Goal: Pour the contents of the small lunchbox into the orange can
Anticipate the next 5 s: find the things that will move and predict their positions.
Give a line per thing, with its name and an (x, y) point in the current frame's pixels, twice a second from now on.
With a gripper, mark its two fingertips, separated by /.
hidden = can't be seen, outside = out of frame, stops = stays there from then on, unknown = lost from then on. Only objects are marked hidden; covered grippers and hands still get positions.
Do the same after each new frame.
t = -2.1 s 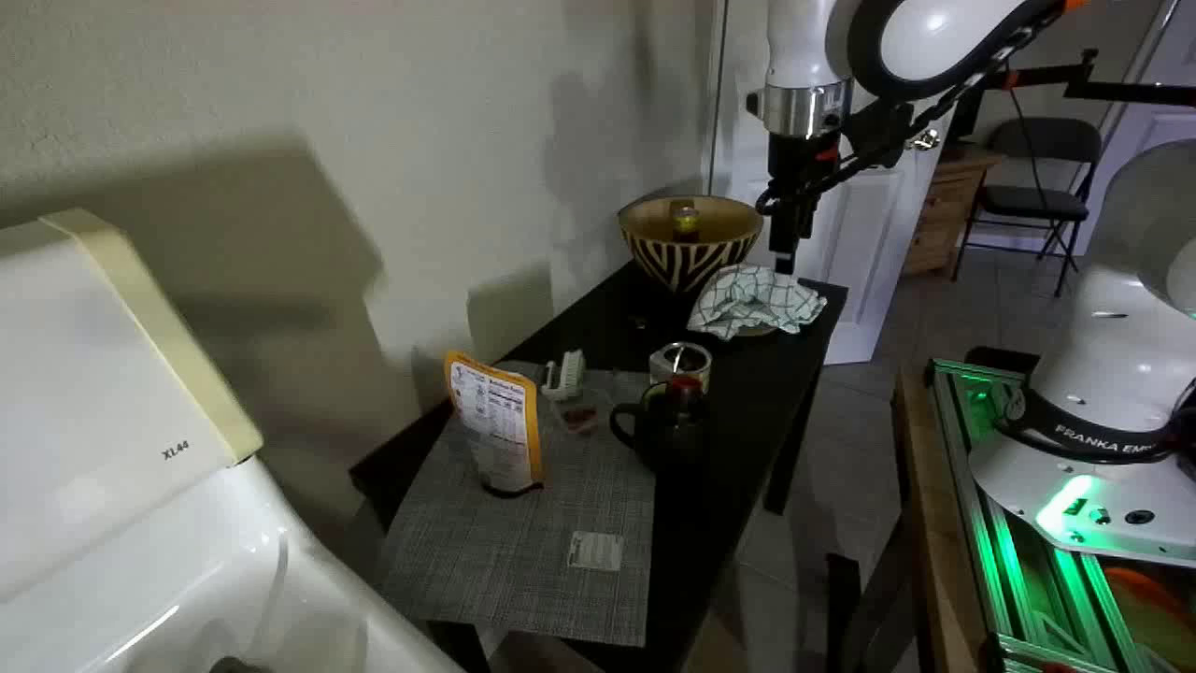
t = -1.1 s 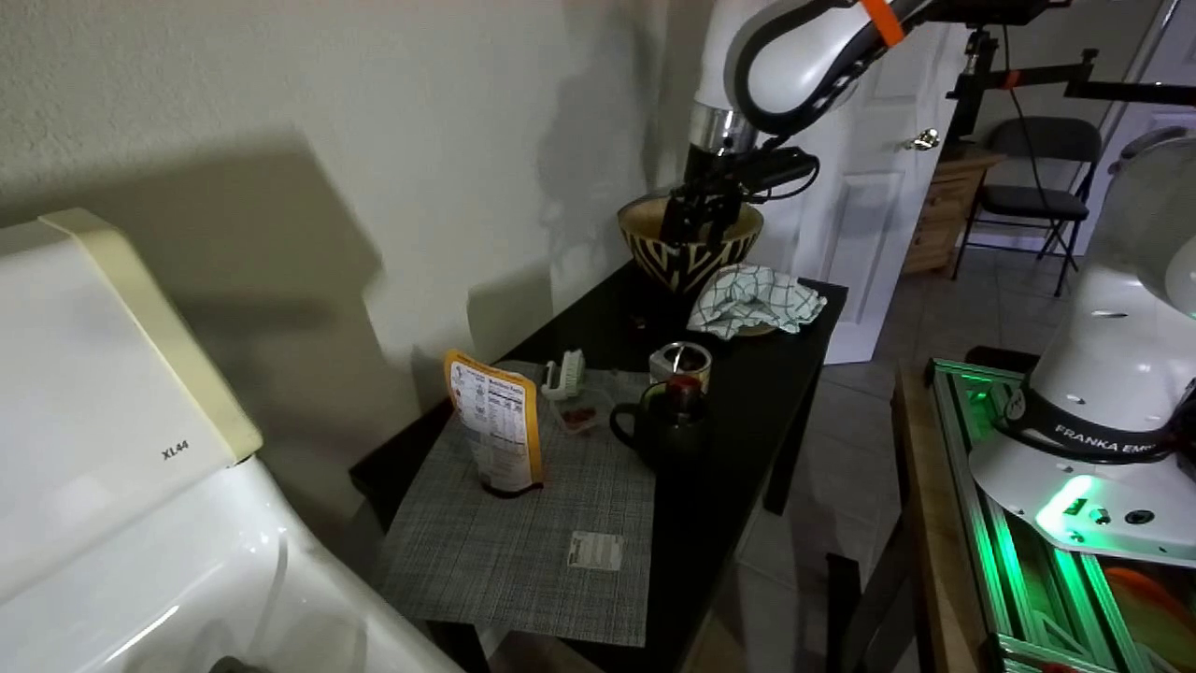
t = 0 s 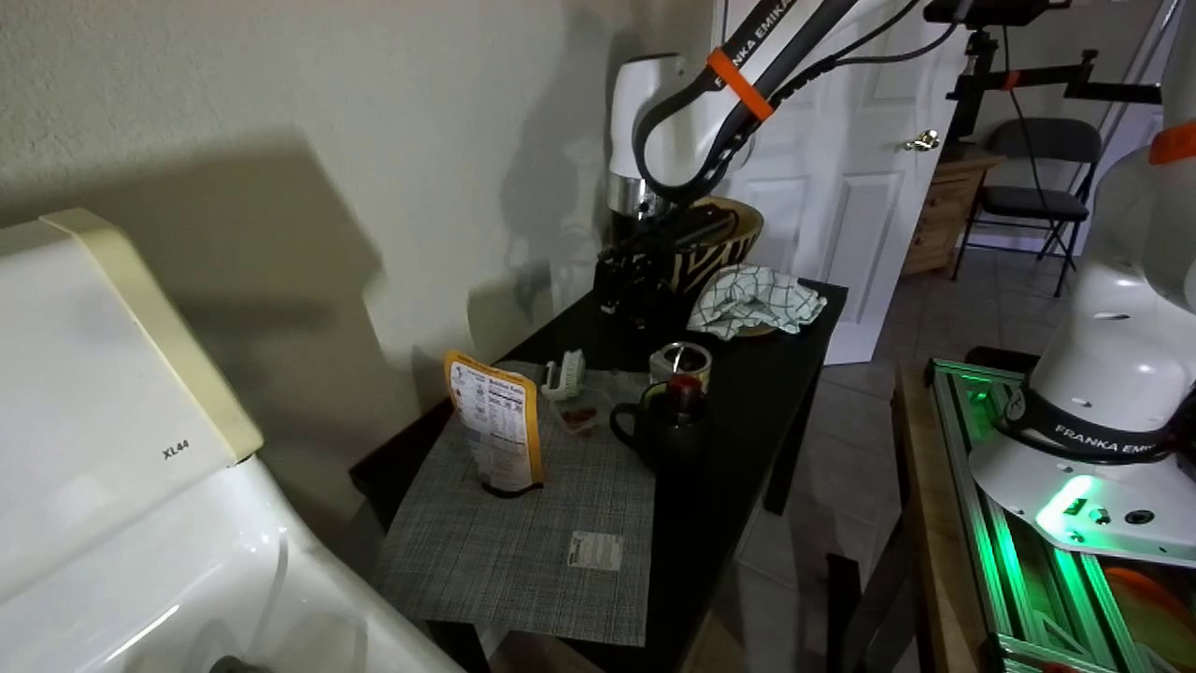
small clear plastic lunchbox: (577, 409) (577, 409) (577, 409) (577, 409) (577, 409) (577, 409) (577, 409) (575, 405) (576, 388) (640, 342) (703, 296)
gripper: (648, 303)/(614, 323) (625, 352)/(596, 376) (598, 360)/(571, 383) (595, 371)/(573, 392) (591, 365)/(568, 386) (595, 367)/(574, 386) (600, 381)/(582, 397) (597, 396)/(591, 402) (588, 383)/(585, 386) (630, 317)/(628, 321) (709, 266)/(708, 270)

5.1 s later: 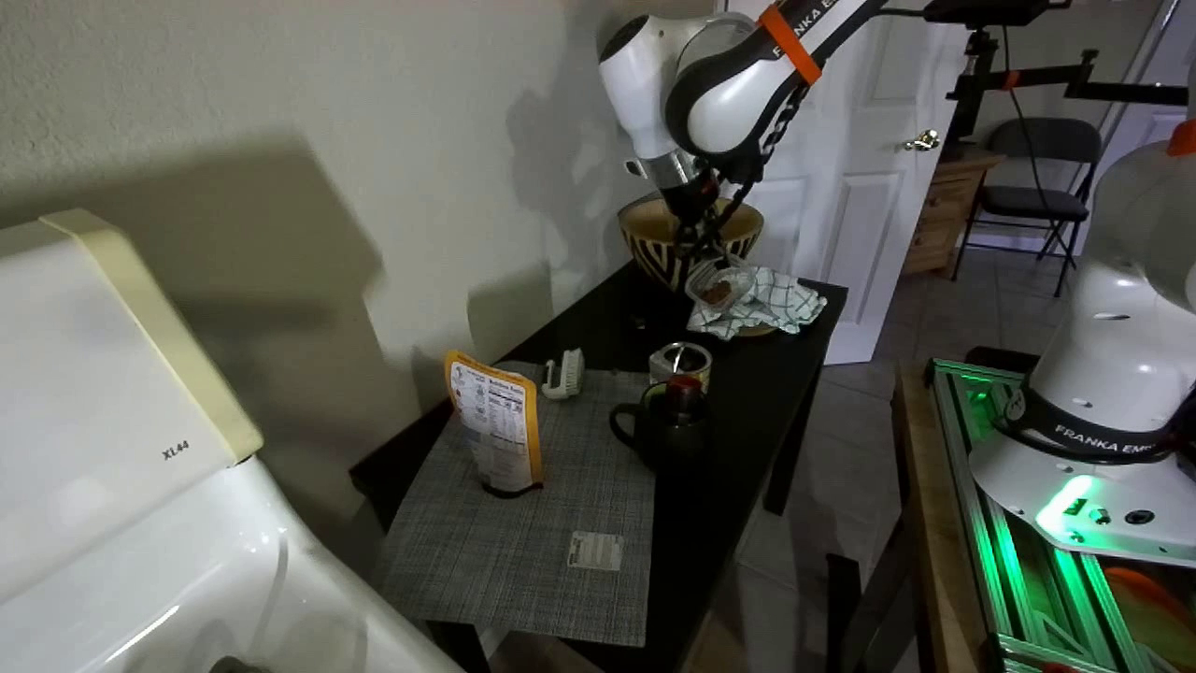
gripper: (723, 261)/(723, 265) (730, 263)/(731, 267) (725, 253)/(725, 258) (717, 256)/(719, 261) (711, 256)/(712, 261) (705, 260)/(707, 265) (702, 264)/(704, 269) (695, 263)/(697, 269) (697, 259)/(699, 264) stops

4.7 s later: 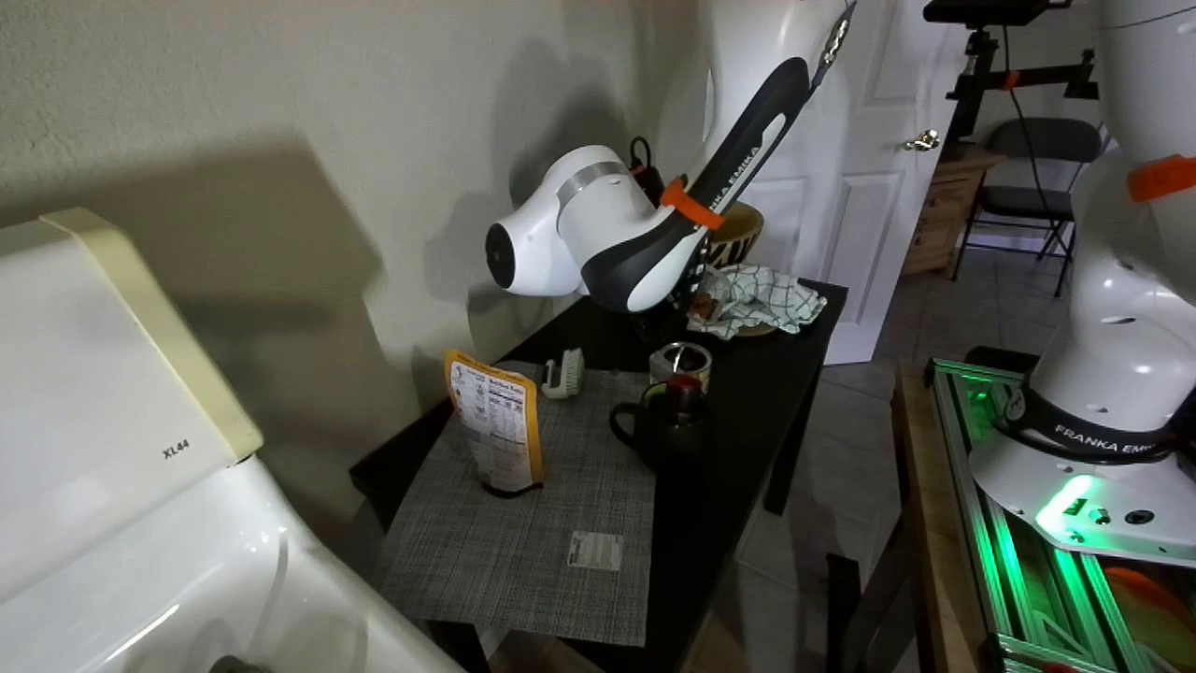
small clear plastic lunchbox: (705, 292) (703, 284) (701, 277) (701, 274) (701, 267) (701, 261) (701, 255) (701, 250) (701, 247) (703, 243) (712, 232)
gripper: (692, 257)/(694, 263) (690, 248)/(692, 254) (689, 239)/(692, 245) (688, 235)/(692, 241) (684, 227)/(687, 233) (683, 223)/(687, 229) (681, 219)/(685, 224) (682, 211)/(686, 217) (678, 210)/(683, 215) (680, 209)/(685, 214) (696, 199)/(699, 204)

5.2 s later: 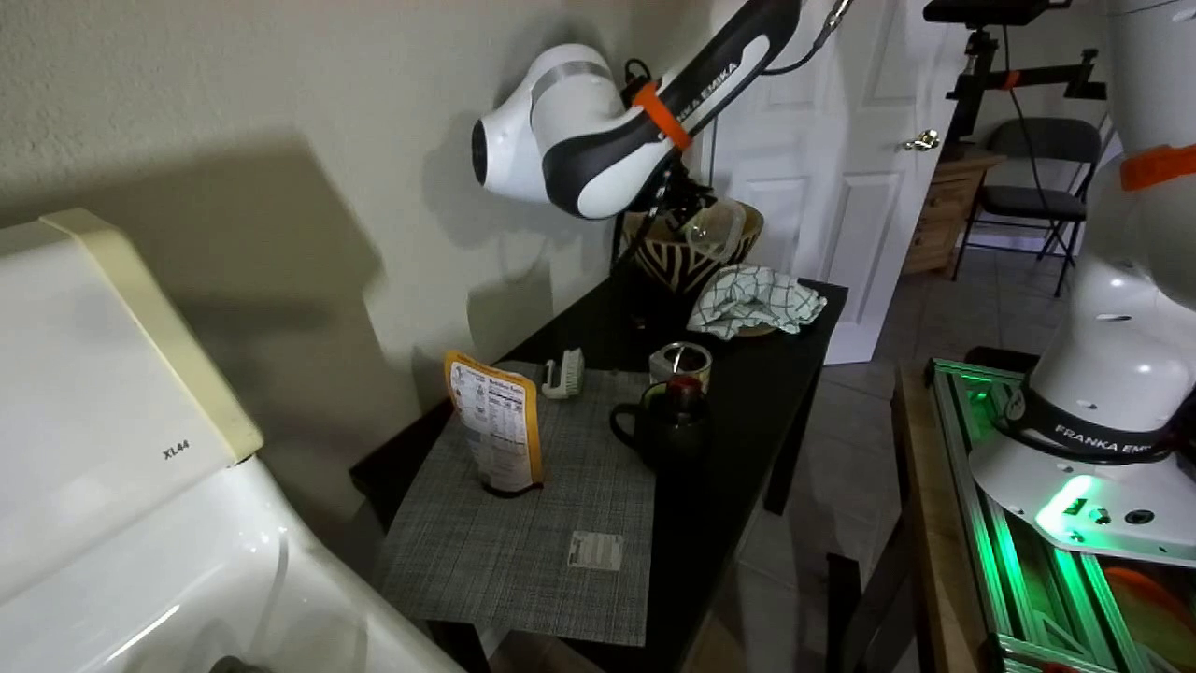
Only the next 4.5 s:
small clear plastic lunchbox: (716, 228) (727, 230) (693, 224) (682, 245) (666, 266) (644, 287) (622, 308) (620, 310) (615, 311) (600, 327)
gripper: (709, 193)/(712, 198) (730, 200)/(731, 206) (707, 195)/(705, 201) (707, 214)/(704, 219) (697, 254)/(693, 257) (669, 280)/(664, 283) (653, 298)/(648, 300) (651, 300)/(646, 302) (646, 300)/(641, 302) (630, 324)/(625, 325)

